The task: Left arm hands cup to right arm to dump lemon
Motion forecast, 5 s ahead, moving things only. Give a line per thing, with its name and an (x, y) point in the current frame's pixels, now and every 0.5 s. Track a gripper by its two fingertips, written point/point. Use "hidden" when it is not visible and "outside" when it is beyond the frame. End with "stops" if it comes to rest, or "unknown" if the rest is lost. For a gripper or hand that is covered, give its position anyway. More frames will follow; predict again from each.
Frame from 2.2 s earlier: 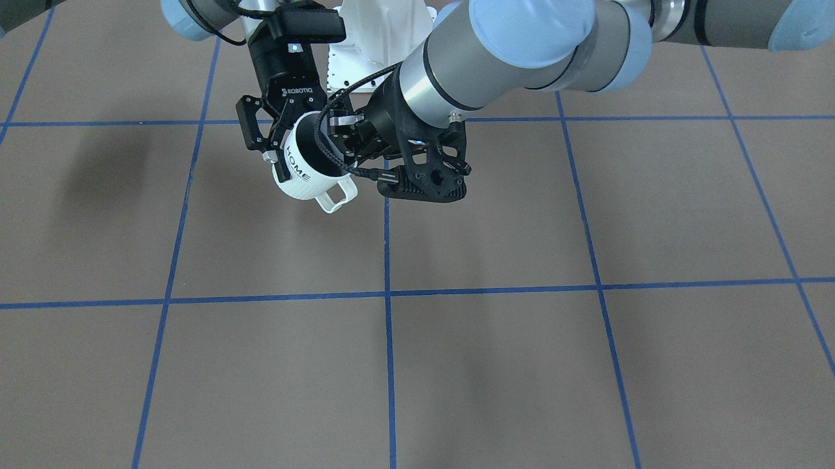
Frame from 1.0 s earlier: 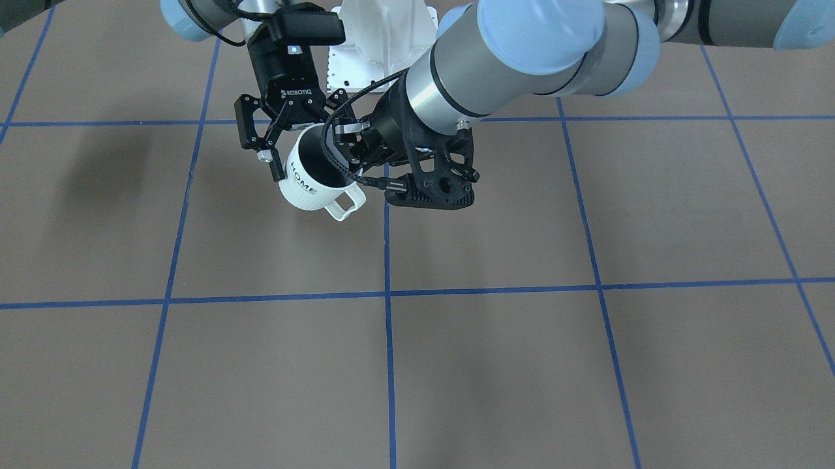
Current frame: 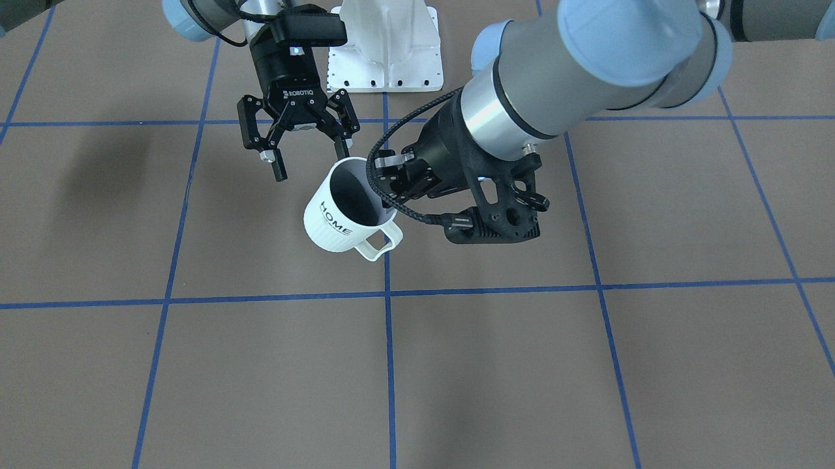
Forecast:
white HOME mug: (350, 208) (448, 251) (547, 293) (646, 335) (699, 308) (724, 274) (726, 237) (705, 214) (681, 196) stops
robot's left gripper: (389, 202)/(386, 202) (449, 248)/(446, 248) (562, 292)/(560, 292) (676, 324)/(674, 324) (732, 310)/(730, 310) (772, 252)/(769, 253) (759, 227)/(757, 227) (715, 196)/(713, 197) (705, 187)/(703, 188) stops
robot's right gripper: (345, 170)/(286, 181) (340, 175)/(280, 186) (295, 213)/(228, 226) (211, 272)/(134, 295) (89, 305)/(2, 332) (29, 285)/outside (24, 274)/outside (24, 273)/outside (24, 272)/outside (27, 270)/outside (29, 269)/outside

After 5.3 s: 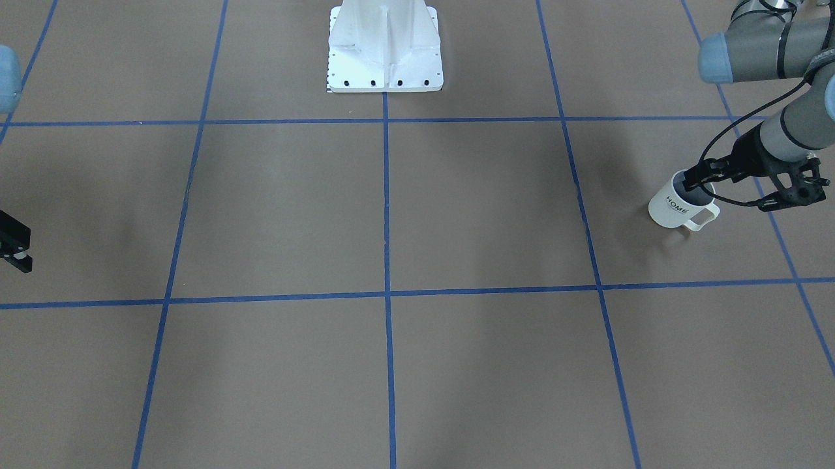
robot's left gripper: (725, 181)/(687, 188) (771, 171)/(722, 174) (820, 171)/(769, 176) outside/(800, 188) outside outside outside stops
robot's right gripper: (26, 268)/outside outside outside outside outside outside outside outside outside stops

